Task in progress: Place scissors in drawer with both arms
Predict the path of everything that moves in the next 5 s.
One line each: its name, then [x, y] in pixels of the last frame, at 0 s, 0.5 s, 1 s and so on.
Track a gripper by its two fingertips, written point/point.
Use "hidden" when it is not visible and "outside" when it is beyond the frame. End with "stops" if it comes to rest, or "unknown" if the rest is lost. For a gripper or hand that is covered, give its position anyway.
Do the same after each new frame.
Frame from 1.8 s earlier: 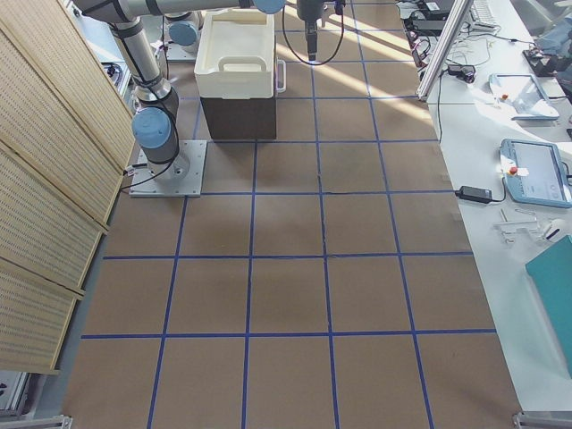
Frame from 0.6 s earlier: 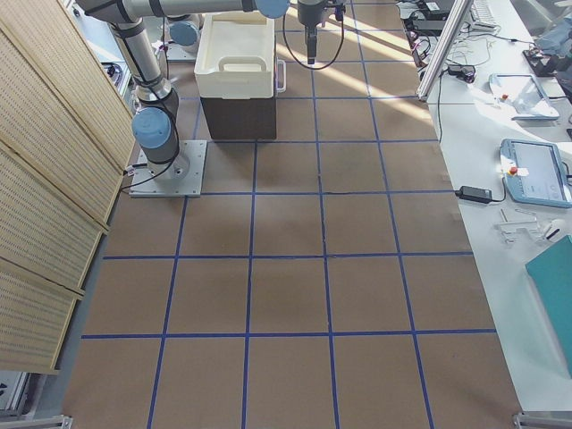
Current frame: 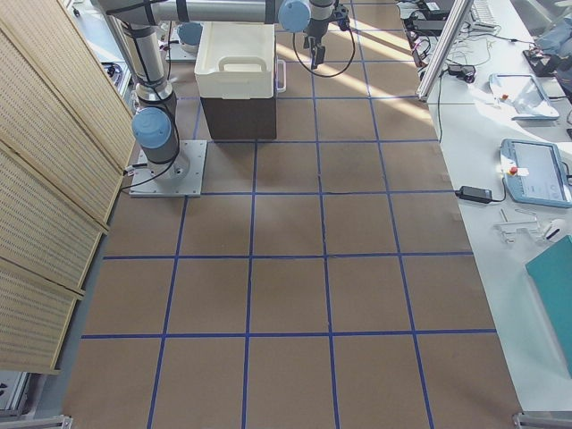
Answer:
wooden drawer with white handle: [254, 80] [254, 80] [254, 80] [254, 80] [254, 80] [254, 80] [254, 80] [260, 80] [269, 80] [279, 80] [288, 80]
robot's left gripper: outside outside outside outside outside outside/[310, 1] [326, 8]/[309, 8] [326, 13]/[310, 13] [326, 15]/[310, 16] [324, 17]/[313, 18] [321, 18]/[320, 18]
robot's right gripper: [306, 50]/[313, 69] [296, 57]/[315, 71] [293, 66]/[313, 77] [290, 69]/[310, 78] [287, 71]/[306, 79] [284, 73]/[303, 81] [282, 78]/[301, 86] [283, 80]/[300, 87] [295, 81]/[308, 85] [307, 82]/[321, 85] [315, 83]/[329, 85]

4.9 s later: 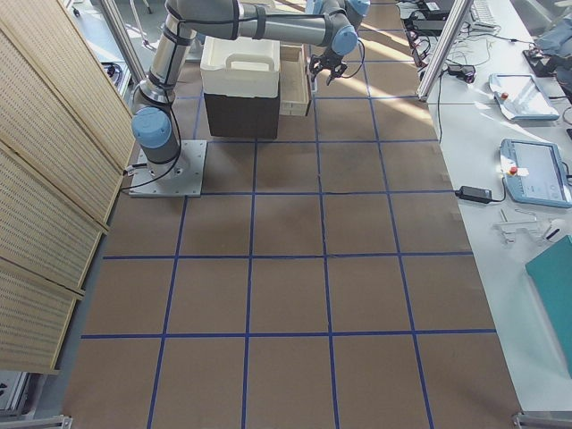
wooden drawer with white handle: [287, 80] [292, 81] [298, 82] stops
orange-handled scissors: hidden hidden hidden hidden hidden hidden hidden [322, 27] [312, 42] [303, 56] [299, 61]
robot's left gripper: [321, 19]/[319, 19] [323, 16]/[322, 16] [328, 13]/[328, 13] [330, 11]/[330, 11] [330, 13]/[330, 13] [329, 17]/[329, 17] [328, 25]/[328, 25] [323, 36]/[323, 36] [311, 52]/[311, 52] [302, 64]/[302, 64] [299, 68]/[299, 68]
robot's right gripper: [313, 82]/[327, 85] [319, 85]/[334, 88] [325, 87]/[339, 89] [328, 87]/[342, 88] [327, 78]/[349, 79] [323, 58]/[346, 62] [306, 47]/[327, 58] [289, 41]/[298, 58] [288, 36]/[290, 54] stops

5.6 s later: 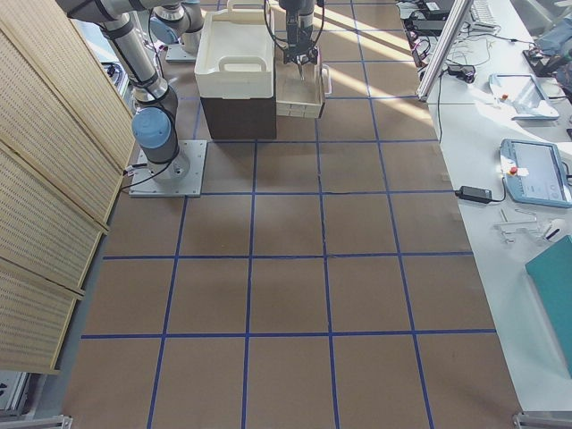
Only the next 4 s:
robot's left gripper: [300, 71]/[300, 71] [307, 69]/[295, 69] [312, 54]/[290, 57] [313, 31]/[293, 39] [316, 4]/[305, 15] outside outside outside outside

